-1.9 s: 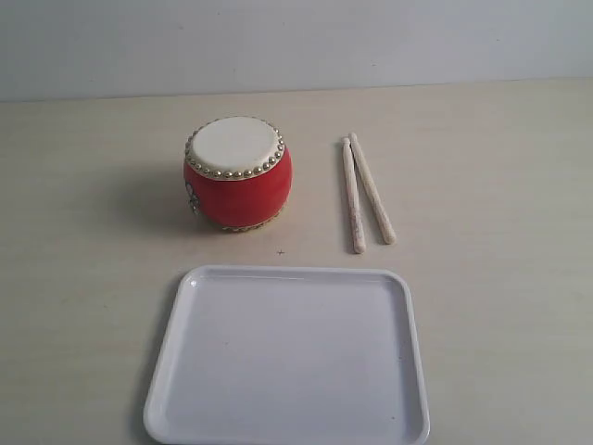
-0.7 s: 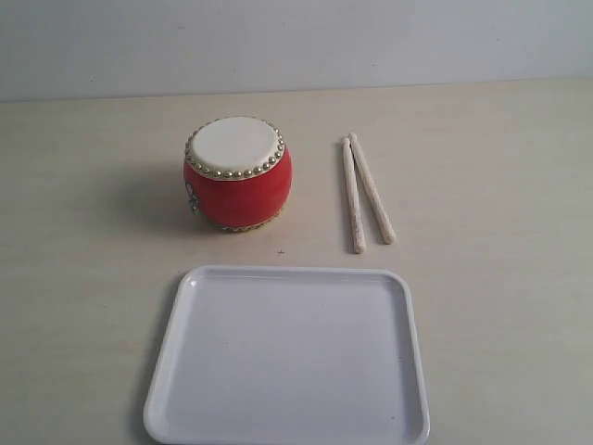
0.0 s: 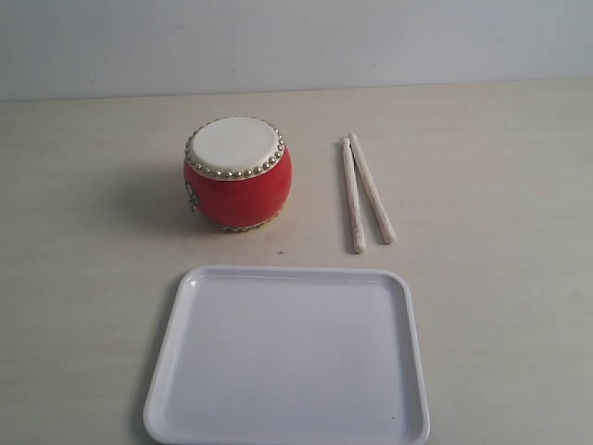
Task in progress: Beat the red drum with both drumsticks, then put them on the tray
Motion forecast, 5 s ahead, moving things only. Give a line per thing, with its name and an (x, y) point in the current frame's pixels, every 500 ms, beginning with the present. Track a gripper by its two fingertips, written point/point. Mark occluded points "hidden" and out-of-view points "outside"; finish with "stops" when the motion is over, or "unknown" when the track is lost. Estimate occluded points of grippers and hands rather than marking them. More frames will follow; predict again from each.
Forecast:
robot's left gripper: outside outside outside outside (95, 108)/(104, 107) (284, 134)/(327, 133) (329, 164)/(372, 162) (327, 166)/(368, 168) (343, 207)/(383, 202) (340, 236)/(380, 232) (341, 233)/(380, 229)

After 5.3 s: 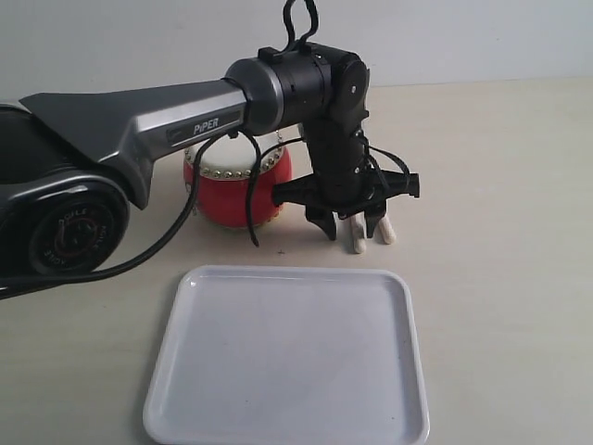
pale wooden drumstick: (353, 196) (353, 196) (350, 193) (345, 159) (316, 55) (79, 63) (26, 111) (31, 119) stops
robot's left gripper: (336, 238)/(375, 235) (338, 240)/(373, 237) (346, 240)/(362, 239) (336, 218)/(352, 218) (312, 71)/(330, 71) (75, 153)/(94, 150) (24, 210)/(44, 208) (27, 221)/(47, 220) stops
robot's right gripper: outside outside outside outside (534, 214)/(535, 214) (390, 180)/(404, 180) (355, 202)/(386, 202) (356, 220)/(387, 221) (351, 218)/(383, 219) (353, 228)/(385, 229) (362, 229)/(376, 229)

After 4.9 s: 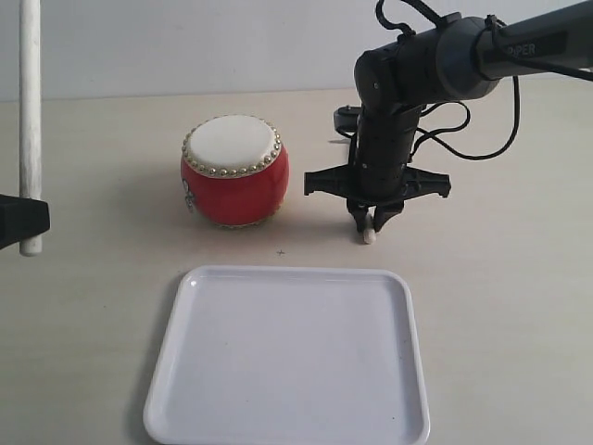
pale wooden drumstick: (31, 117) (54, 120) (96, 155) (114, 202) (136, 215) (132, 199) (68, 115) (152, 200) (132, 171) (78, 138) (60, 129)
pale wooden drumstick: (365, 188) (380, 160) (364, 136) (311, 154) (310, 114) (306, 106) (297, 164) (309, 10) (302, 65) (295, 172) (298, 189)
robot's left gripper: (27, 218)/(47, 217) (27, 217)/(47, 217) (67, 255)/(84, 260) (57, 259)/(74, 262) (75, 249)/(91, 255) (99, 271)/(113, 277) (18, 181)/(36, 186) (118, 307)/(131, 312) (74, 240)/(90, 245) (57, 244)/(73, 249) (125, 316)/(138, 321)
robot's right gripper: (361, 229)/(377, 230) (373, 234)/(388, 233) (418, 176)/(434, 169) (344, 212)/(360, 203) (345, 186)/(360, 177) (357, 165)/(372, 155) (336, 245)/(349, 236) (353, 59)/(371, 49) (349, 190)/(363, 180) (338, 240)/(352, 231) (361, 100)/(379, 91)

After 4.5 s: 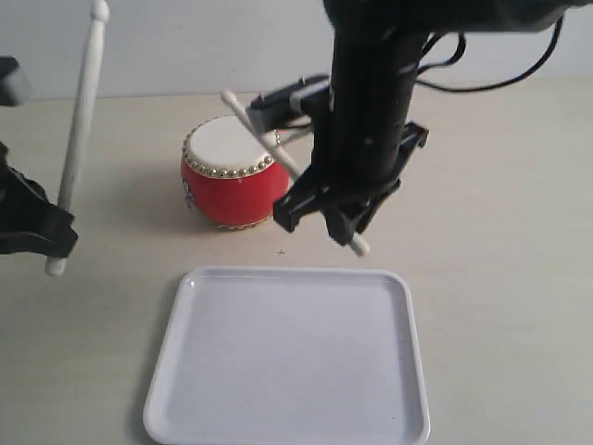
pale wooden drumstick: (78, 138) (60, 129) (42, 120) (114, 168) (164, 184) (76, 151) (10, 142) (9, 147) (9, 146) (9, 146) (21, 158)
pale wooden drumstick: (295, 172) (298, 189) (301, 206) (319, 88) (345, 11) (343, 132) (306, 265) (286, 296) (288, 299) (293, 303) (296, 307)
robot's left gripper: (57, 244)/(73, 249) (125, 316)/(138, 321) (38, 236)/(55, 240) (76, 242)/(91, 247) (136, 282)/(149, 287) (52, 201)/(68, 205) (13, 258)/(31, 260) (15, 254)/(33, 256) (15, 254)/(33, 256) (16, 254)/(34, 256) (21, 252)/(39, 253)
robot's right gripper: (338, 240)/(352, 231) (361, 100)/(379, 91) (343, 243)/(357, 233) (343, 190)/(357, 180) (384, 63)/(403, 53) (397, 189)/(409, 176) (386, 305)/(385, 286) (376, 320)/(375, 302) (380, 324)/(380, 307) (383, 323)/(383, 306) (392, 324)/(393, 302)

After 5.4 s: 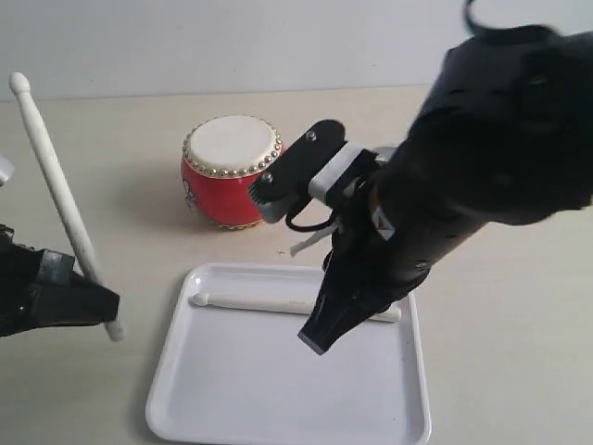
pale wooden drumstick: (67, 207) (109, 227) (132, 241) (178, 228) (324, 219) (323, 319) (301, 360) (299, 367) (299, 364) (297, 357) (296, 354)
robot's left gripper: (100, 315)/(114, 313) (184, 323)/(192, 317) (201, 361)/(209, 366) (201, 358)/(210, 362) (168, 286)/(169, 286) (86, 194)/(86, 194) (85, 196)/(85, 196) (85, 196)/(85, 196) (86, 197)/(86, 197) (86, 197)/(86, 197) (35, 153)/(36, 153)
robot's right gripper: (345, 297)/(361, 277) (263, 238)/(299, 217) (128, 279)/(176, 258) (126, 267)/(145, 258) (341, 254)/(352, 241) (321, 338)/(321, 319) (304, 375)/(306, 356) (301, 381)/(303, 359) (301, 381)/(303, 359) (301, 389)/(307, 349) (371, 187)/(371, 186)

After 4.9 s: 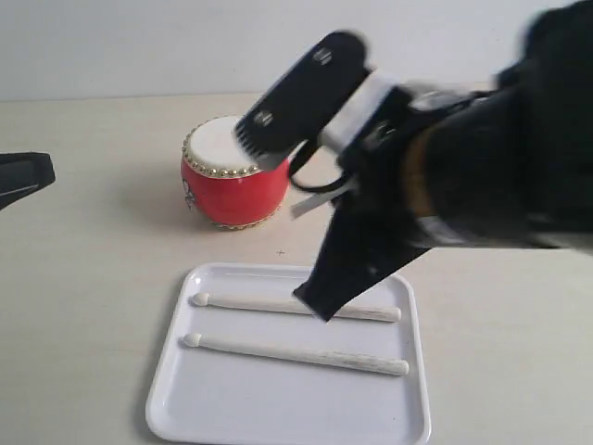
robot's left gripper: (52, 165)/(52, 165) outside outside outside outside outside outside stops
robot's right gripper: (349, 210)/(349, 209) (429, 219)/(429, 219) (422, 221)/(422, 220) (422, 221)/(422, 220) (422, 220)/(422, 220) (421, 220)/(421, 220) (420, 221)/(421, 220) (420, 221)/(421, 220) (420, 222)/(421, 222) (479, 169)/(479, 169) outside

